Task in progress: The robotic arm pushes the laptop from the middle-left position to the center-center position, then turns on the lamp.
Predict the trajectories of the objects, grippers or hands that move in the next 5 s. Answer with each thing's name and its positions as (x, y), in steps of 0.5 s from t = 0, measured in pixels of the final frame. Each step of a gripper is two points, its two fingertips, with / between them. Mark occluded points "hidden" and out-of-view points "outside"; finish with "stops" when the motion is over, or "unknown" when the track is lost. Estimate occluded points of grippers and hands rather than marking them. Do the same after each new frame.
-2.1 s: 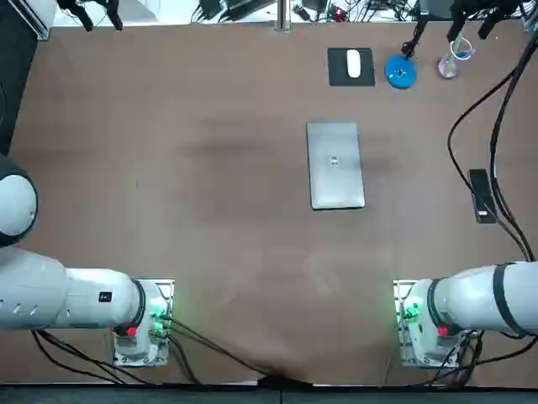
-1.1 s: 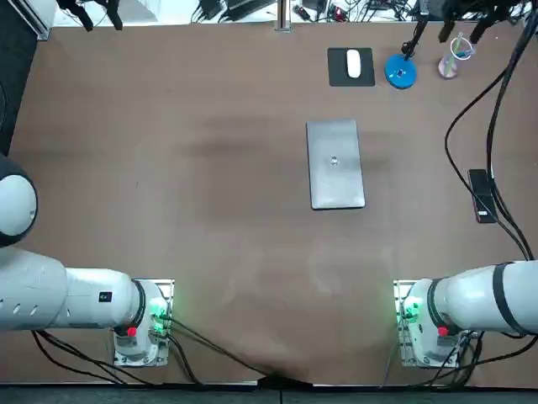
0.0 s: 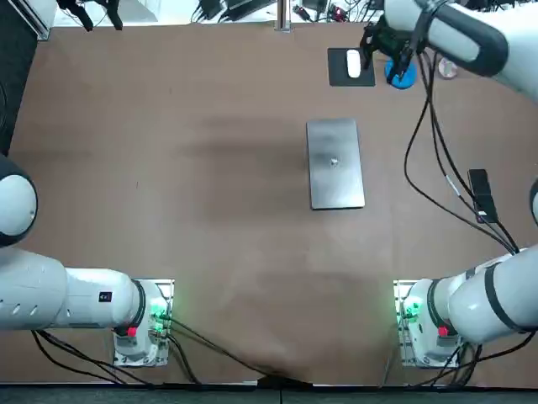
closed silver laptop: (335, 164) (335, 164) (335, 164) (335, 164) (335, 164) (335, 164) (336, 164) (344, 164) (359, 164) (371, 164) (384, 163)
right gripper: (366, 67)/(390, 82) (337, 89)/(356, 108) (314, 111)/(324, 136) (308, 129)/(312, 151) (303, 141)/(306, 163) (303, 146)/(305, 167) (306, 148)/(308, 169) (317, 147)/(319, 170) (331, 147)/(333, 170) (343, 147)/(345, 170) (355, 147)/(357, 169)

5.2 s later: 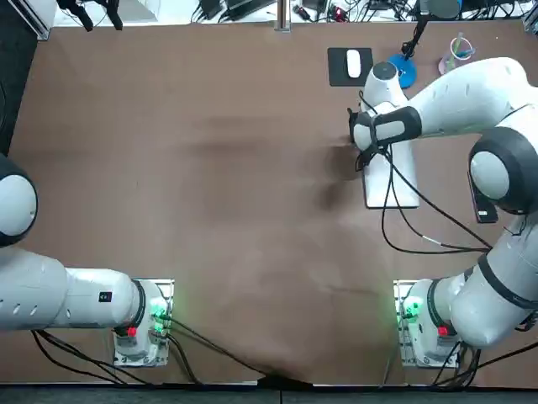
right gripper: (359, 147)/(361, 169) (364, 144)/(366, 167) (366, 136)/(370, 158) (365, 100)/(374, 121) (372, 77)/(379, 93) (379, 68)/(382, 79) (388, 65)/(390, 71) (395, 67)/(397, 70) (398, 71)/(399, 73) stops

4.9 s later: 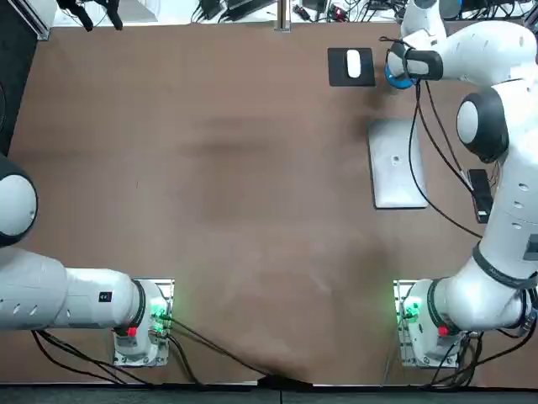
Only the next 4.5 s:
right gripper: (399, 75)/(401, 77) (399, 76)/(401, 77) (399, 76)/(401, 77) (399, 74)/(401, 76) (395, 66)/(397, 69) (389, 55)/(393, 57) (402, 45)/(411, 48) (415, 36)/(429, 38) (432, 28)/(455, 29) (443, 23)/(473, 23)

